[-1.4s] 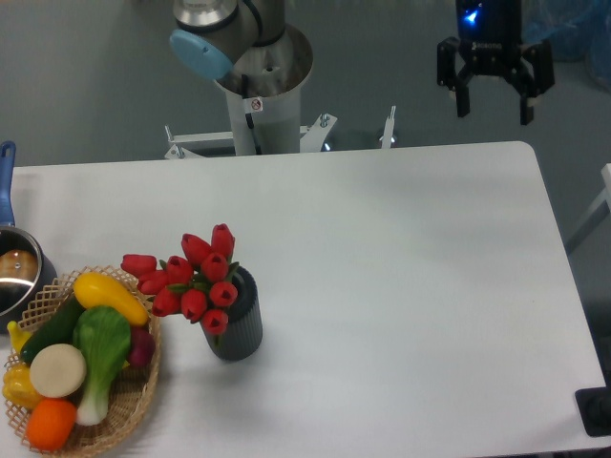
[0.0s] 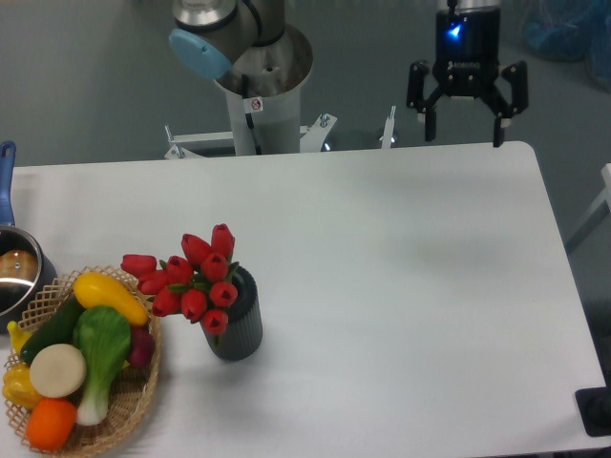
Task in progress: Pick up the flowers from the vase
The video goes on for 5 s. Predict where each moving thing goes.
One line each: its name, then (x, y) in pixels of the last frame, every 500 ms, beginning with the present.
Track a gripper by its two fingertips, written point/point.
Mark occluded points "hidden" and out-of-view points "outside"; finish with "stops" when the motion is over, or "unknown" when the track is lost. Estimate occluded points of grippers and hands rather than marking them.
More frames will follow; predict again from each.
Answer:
gripper: (497, 143)/(433, 139) (444, 177)/(385, 165) (408, 191)/(351, 175) (386, 202)/(331, 182) (323, 235)/(275, 205) (276, 256)/(233, 216) (268, 275)/(227, 232) (260, 289)/(221, 245) (249, 303)/(214, 258) (237, 305)/(204, 259) (233, 308)/(200, 261)

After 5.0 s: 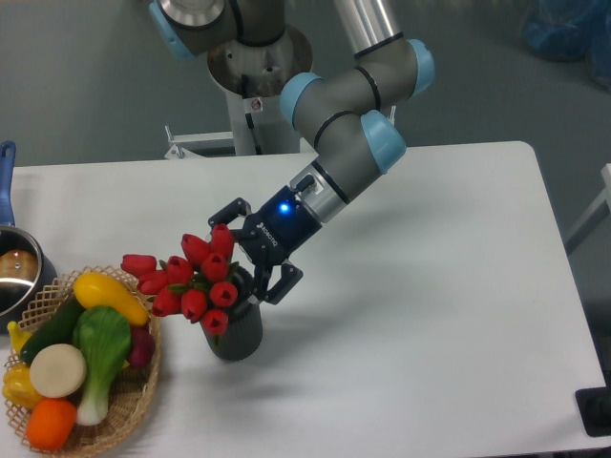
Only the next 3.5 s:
red tulip bouquet: (194, 281) (190, 280) (188, 279) (189, 274) (184, 250) (176, 219) (195, 197) (207, 181)
gripper: (233, 308)/(200, 261) (224, 306)/(200, 271) (213, 298)/(203, 283) (215, 296)/(205, 282) (211, 275)/(200, 261) (201, 250)/(188, 234) (207, 232)/(194, 216) (244, 209)/(228, 192)

